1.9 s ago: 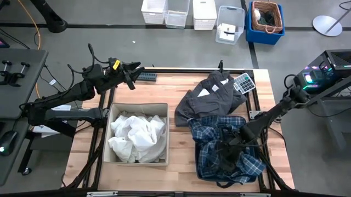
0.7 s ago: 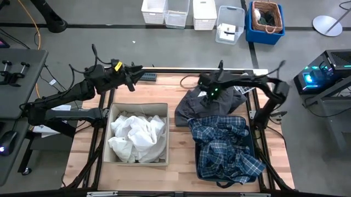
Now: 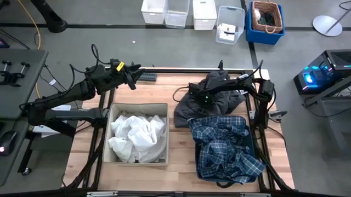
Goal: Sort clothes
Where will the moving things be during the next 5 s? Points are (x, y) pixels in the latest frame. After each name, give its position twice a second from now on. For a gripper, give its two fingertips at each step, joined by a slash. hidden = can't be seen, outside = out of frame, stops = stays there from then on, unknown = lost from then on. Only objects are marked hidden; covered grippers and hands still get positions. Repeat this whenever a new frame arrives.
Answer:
dark grey garment: (209, 100) (212, 84) (220, 99) (216, 132) (212, 144) (208, 143) stops
dark blue basket: (225, 153) (225, 153) (225, 153) (225, 153) (223, 152) (221, 149) stops
beige fabric bin: (137, 134) (137, 134) (137, 134) (137, 134) (137, 134) (137, 134) (137, 134) (137, 134) (137, 135) (140, 137) (145, 140)
white clothes: (138, 138) (138, 138) (138, 138) (138, 138) (138, 138) (138, 138) (138, 138) (138, 138) (138, 139) (140, 141) (145, 144)
left gripper: (144, 70)/(135, 89) (144, 69)/(135, 89) (144, 69)/(133, 89) (143, 70)/(131, 91) (147, 85)/(128, 105) (145, 96)/(124, 116) (141, 100)/(120, 119) (139, 105)/(118, 121) (140, 107)/(118, 123) (147, 106)/(126, 124) (155, 107)/(133, 124)
right gripper: (206, 108)/(208, 109) (222, 82)/(223, 84) (237, 95)/(238, 97) (224, 135)/(225, 138) (214, 150)/(216, 152) (209, 146)/(211, 148) stops

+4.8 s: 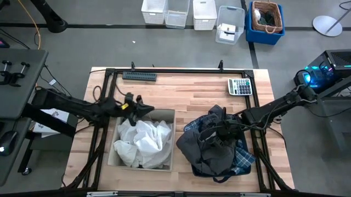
left gripper: (155, 108)/(134, 125) (156, 107)/(133, 123) (146, 103)/(126, 121) (136, 98)/(118, 119) stops
right gripper: (207, 144)/(210, 147) (207, 144)/(210, 147) (207, 144)/(210, 146) (207, 144)/(210, 146) (212, 142)/(214, 145) (217, 140)/(219, 142) (222, 138)/(224, 140) (225, 132)/(233, 143) (229, 128)/(240, 147) (220, 115)/(236, 136) (225, 107)/(239, 123)

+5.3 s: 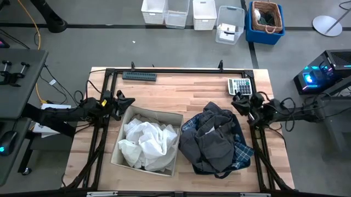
right gripper: (231, 103)/(243, 115) (220, 114)/(240, 132) (215, 119)/(236, 135) (215, 122)/(234, 136) stops

